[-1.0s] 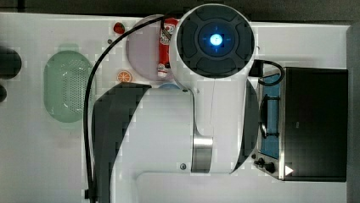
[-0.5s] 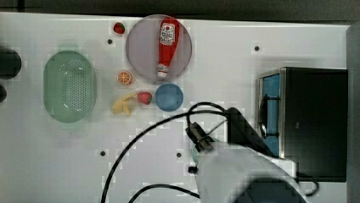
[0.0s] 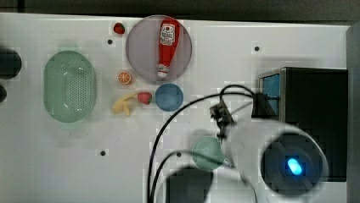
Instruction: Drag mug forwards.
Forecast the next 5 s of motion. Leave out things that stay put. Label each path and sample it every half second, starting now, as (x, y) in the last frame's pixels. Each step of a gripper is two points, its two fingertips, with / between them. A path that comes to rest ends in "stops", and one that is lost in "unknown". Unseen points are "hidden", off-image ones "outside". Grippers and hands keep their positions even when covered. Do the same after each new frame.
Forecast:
green mug: (209, 153) (209, 153) hidden hidden hidden hidden hidden hidden hidden hidden (217, 59)
gripper: (235, 151)/(218, 118) (216, 160)/(212, 134) (218, 147)/(217, 123) (216, 144)/(216, 127) (209, 134)/(209, 125) (210, 112)/(210, 105) (216, 97)/(216, 90) (219, 76)/(219, 69) (218, 63)/(218, 55) (216, 47)/(215, 40) (212, 48)/(211, 31)

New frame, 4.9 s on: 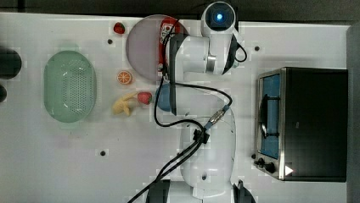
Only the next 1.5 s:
gripper: (213, 45)/(212, 30) (212, 64)/(209, 41) (209, 69)/(199, 39) (213, 101)/(191, 70)

